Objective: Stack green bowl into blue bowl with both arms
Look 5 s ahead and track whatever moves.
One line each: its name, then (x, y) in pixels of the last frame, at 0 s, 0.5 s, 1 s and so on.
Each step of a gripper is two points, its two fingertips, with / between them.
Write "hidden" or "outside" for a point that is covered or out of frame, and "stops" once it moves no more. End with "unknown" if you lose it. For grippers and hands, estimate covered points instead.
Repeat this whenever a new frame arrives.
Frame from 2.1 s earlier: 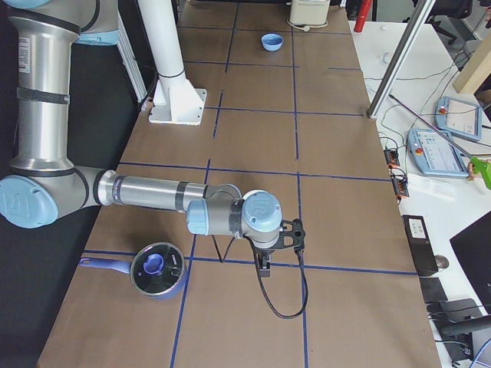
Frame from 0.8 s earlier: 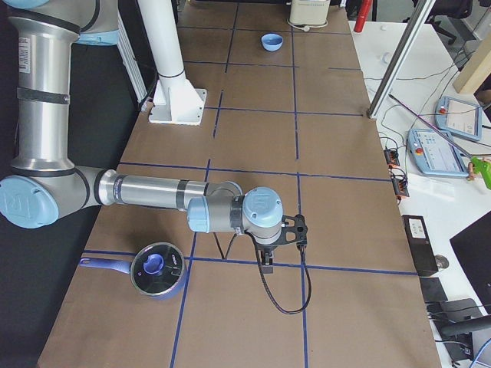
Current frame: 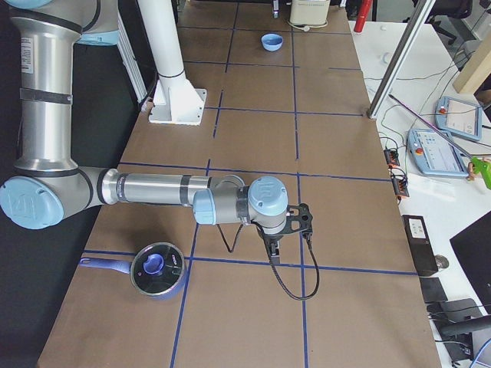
blue bowl: (272, 42) (272, 42) (271, 42) (269, 43) (275, 44) (272, 72) (270, 98) (269, 100) stops
robot's left gripper: (272, 17)/(274, 21) (271, 32)/(272, 37) (267, 40)/(268, 45) (265, 42)/(265, 43) (271, 43)/(271, 44) (272, 73)/(272, 73) (264, 97)/(265, 97) (263, 99)/(264, 100) (266, 77)/(272, 82) (263, 51)/(266, 58) (264, 42)/(266, 49)
robot's right gripper: (271, 228)/(274, 256) (272, 227)/(275, 255) (272, 227)/(275, 255) (271, 227)/(274, 254) (272, 226)/(275, 254) (273, 225)/(276, 253) (272, 225)/(275, 253) (272, 224)/(275, 252) (271, 222)/(275, 250) (275, 206)/(277, 230) (265, 198)/(264, 220)

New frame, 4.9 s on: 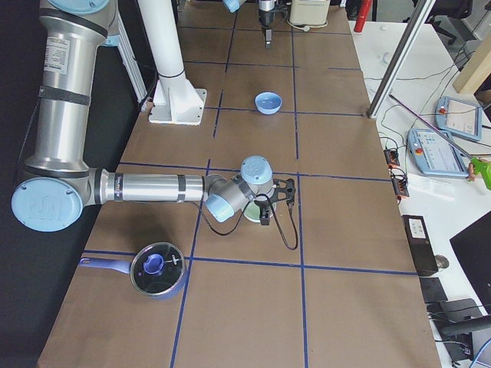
green bowl: (258, 209) (259, 208) (262, 199) (270, 175) (279, 151) (285, 128) (283, 105) (275, 95) (267, 89) (268, 94) (269, 99)
robot's left gripper: (264, 43)/(266, 50) (264, 41)/(267, 48) (264, 41)/(267, 48) (263, 41)/(266, 48) (263, 40)/(266, 48) (266, 41)/(269, 49) (270, 36)/(272, 45) (275, 22)/(275, 31) (275, 18)/(274, 27) stops
robot's right gripper: (268, 197)/(267, 220) (256, 206)/(254, 228) (255, 215)/(253, 232) (255, 219)/(255, 220) (268, 185)/(267, 186) (282, 147)/(282, 147) (281, 120)/(281, 121) (268, 106)/(268, 107) (265, 104)/(265, 104) (268, 101)/(268, 103) (273, 92)/(271, 107)

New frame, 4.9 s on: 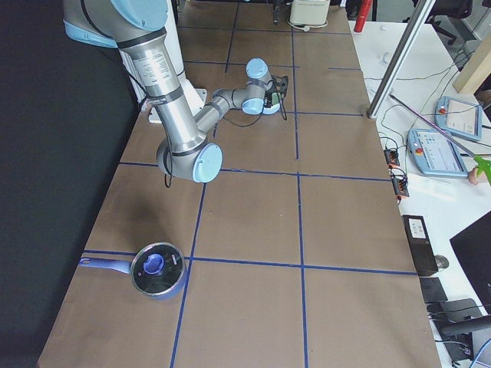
robot's left gripper: (275, 17)/(274, 27) (275, 13)/(273, 23) (276, 5)/(273, 12) outside/(273, 2) stops
robot's right gripper: (272, 93)/(270, 105) (283, 97)/(280, 115) (293, 122)/(293, 140) (292, 169)/(297, 188) (281, 198)/(286, 221) (273, 231)/(277, 257) (278, 236)/(280, 263) (275, 227)/(274, 255) stops

